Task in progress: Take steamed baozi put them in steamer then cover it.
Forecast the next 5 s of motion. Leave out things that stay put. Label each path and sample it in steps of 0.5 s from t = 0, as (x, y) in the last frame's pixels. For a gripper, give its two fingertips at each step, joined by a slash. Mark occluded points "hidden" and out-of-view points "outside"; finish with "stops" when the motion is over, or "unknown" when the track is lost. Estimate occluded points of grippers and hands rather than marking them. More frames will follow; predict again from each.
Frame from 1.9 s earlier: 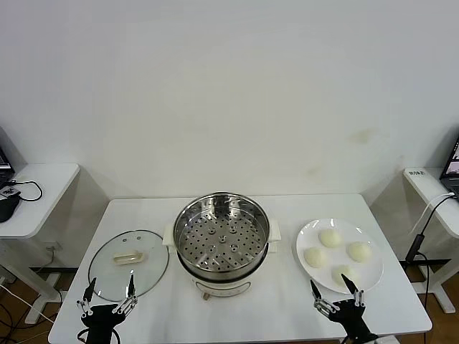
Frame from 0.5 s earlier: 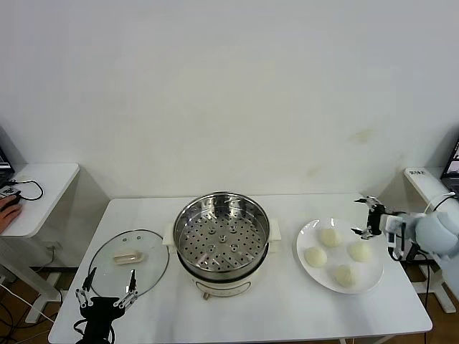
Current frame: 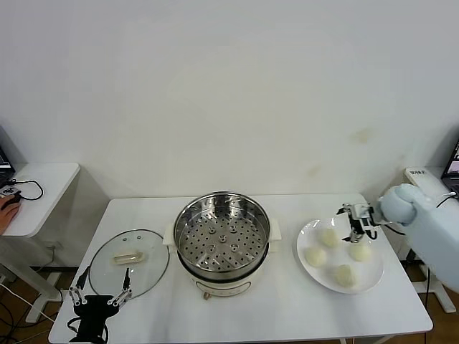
white baozi: (330, 237) (330, 237) (331, 235) (331, 233) (328, 205) (279, 177) (239, 191) (222, 209) (218, 213) stops
robot's left gripper: (91, 268)/(129, 269) (85, 267)/(123, 267) (86, 267)/(124, 267) (84, 264)/(122, 264) (88, 260)/(126, 261) (84, 258)/(122, 260) (78, 258)/(117, 258) (76, 256)/(115, 256) (73, 255)/(113, 255) (77, 252)/(117, 253) (83, 248)/(122, 250)
robot's right gripper: (335, 219)/(340, 242) (331, 227)/(337, 249) (332, 231)/(336, 247) (334, 224)/(339, 240) (326, 188)/(330, 206) (262, 163)/(269, 182) (223, 189)/(237, 203) (214, 207)/(230, 217) (208, 200)/(231, 212) (238, 179)/(258, 200) (307, 204)/(318, 231)

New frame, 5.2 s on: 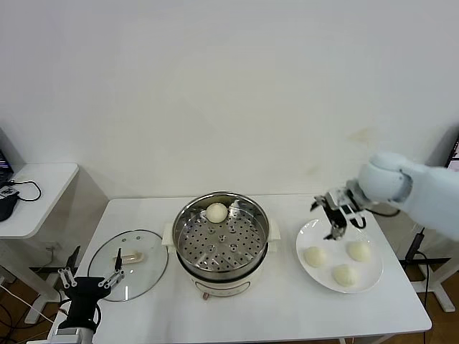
white baozi: (316, 257) (316, 257) (316, 257) (314, 245) (311, 225) (309, 206) (274, 209) (231, 217) (197, 225) (197, 228) (196, 232)
robot's left gripper: (81, 248)/(120, 250) (77, 252)/(116, 254) (75, 253)/(114, 255) (74, 254)/(113, 255) (74, 253)/(113, 255) (78, 249)/(117, 251) (75, 247)/(114, 249) (68, 246)/(109, 247) (67, 246)/(108, 247) (66, 245)/(107, 246) (71, 242)/(112, 244)
robot's right gripper: (316, 220)/(326, 247) (325, 242)/(333, 268) (320, 243)/(327, 267) (313, 246)/(319, 267) (318, 238)/(323, 254) (307, 196)/(312, 214) (247, 182)/(251, 202) (209, 204)/(211, 223) (198, 219)/(200, 237) (198, 217)/(201, 242) (227, 195)/(236, 222)

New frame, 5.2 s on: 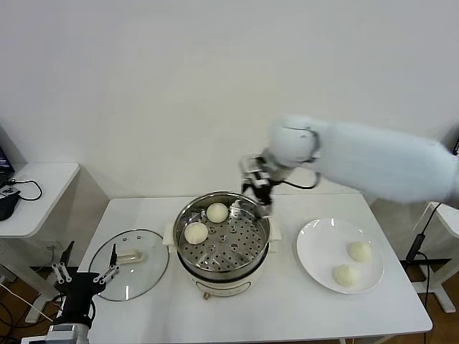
white baozi: (345, 275) (345, 275) (345, 275) (345, 275) (343, 270) (335, 245) (327, 220) (305, 210) (260, 222) (224, 234) (219, 249)
robot's left gripper: (75, 243)/(115, 245) (80, 247)/(119, 250) (80, 251)/(119, 254) (77, 254)/(116, 257) (77, 254)/(116, 256) (76, 254)/(115, 256) (77, 252)/(116, 255) (75, 253)/(114, 255) (64, 253)/(105, 255) (53, 253)/(95, 252) (51, 253)/(93, 252)
robot's right gripper: (256, 196)/(267, 223) (319, 227)/(331, 255) (346, 254)/(357, 282) (347, 257)/(357, 284) (345, 264)/(353, 287) (345, 264)/(351, 281) (341, 226)/(345, 244) (292, 178)/(298, 197) (239, 200)/(249, 217) (214, 231)/(230, 244) (209, 247)/(227, 256)

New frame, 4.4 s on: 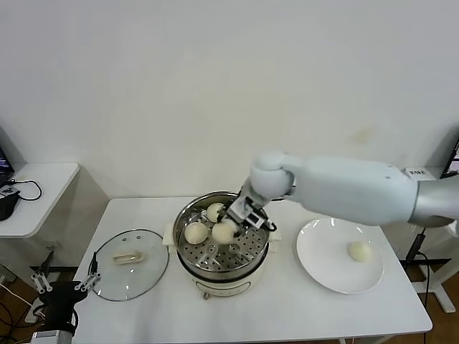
white baozi: (224, 231) (220, 246) (217, 255) stops
white baozi: (359, 251) (359, 251) (359, 251) (359, 251) (359, 251) (359, 251) (359, 251) (359, 251) (354, 230) (349, 209) (296, 188)
robot's left gripper: (54, 253)/(96, 253) (52, 253)/(94, 253) (50, 252)/(93, 252) (52, 249)/(95, 250) (64, 247)/(105, 250) (66, 250)/(107, 254) (62, 254)/(102, 257) (60, 254)/(100, 257) (59, 253)/(99, 256) (62, 249)/(103, 252) (65, 244)/(105, 247)
robot's right gripper: (218, 226)/(232, 239) (209, 244)/(227, 255) (207, 239)/(233, 253) (240, 204)/(259, 227) (312, 204)/(322, 231) (357, 225)/(364, 251) (366, 236)/(372, 261) (360, 241)/(364, 263) (361, 242)/(363, 259) (354, 208)/(357, 226) (295, 172)/(299, 192)

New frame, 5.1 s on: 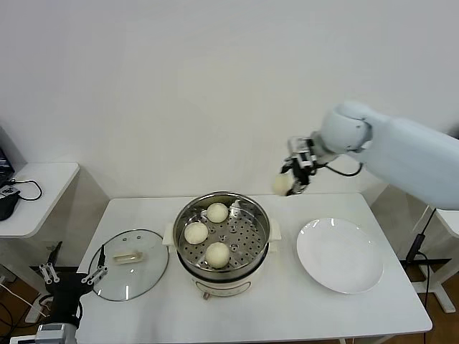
white baozi: (283, 184) (242, 213) (243, 226) stops
robot's left gripper: (63, 243)/(104, 246) (59, 243)/(101, 245) (58, 242)/(100, 244) (57, 243)/(99, 245) (60, 243)/(101, 245) (68, 243)/(108, 245) (74, 242)/(112, 247) (95, 244)/(115, 260) (116, 250)/(120, 268) (119, 238)/(122, 256) (120, 235)/(123, 253)
robot's right gripper: (282, 176)/(286, 196) (246, 205)/(249, 224) (246, 220)/(248, 239) (244, 217)/(246, 239) (241, 200)/(242, 227) (253, 175)/(242, 203) (307, 161)/(279, 177) (395, 213)/(360, 214) (423, 241)/(385, 237) (428, 253)/(389, 247) (427, 257)/(388, 251)

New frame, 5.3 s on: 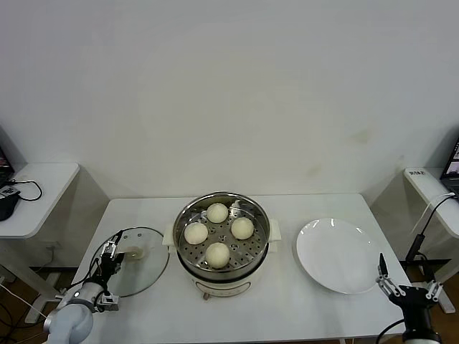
glass lid with cream handle: (130, 262) (130, 262) (130, 262) (118, 257) (107, 252) (98, 238) (138, 228) (178, 224) (208, 223) (219, 229) (222, 231)
robot's left gripper: (122, 233)/(125, 250) (121, 230)/(125, 248) (124, 235)/(126, 245) (123, 239)/(123, 241) (106, 230)/(107, 231) (88, 216)/(89, 218) (125, 196)/(126, 198) (169, 196)/(170, 198) (201, 194)/(201, 196) (215, 200)/(215, 202) (219, 205)/(219, 207)
robot's right gripper: (424, 258)/(385, 253) (417, 260)/(378, 255) (411, 260)/(373, 255) (409, 259)/(372, 255) (404, 256)/(367, 253) (392, 251)/(356, 250) (382, 250)/(348, 250) (361, 251)/(329, 253) (350, 252)/(319, 255) (345, 252)/(315, 256) (343, 253)/(312, 257)

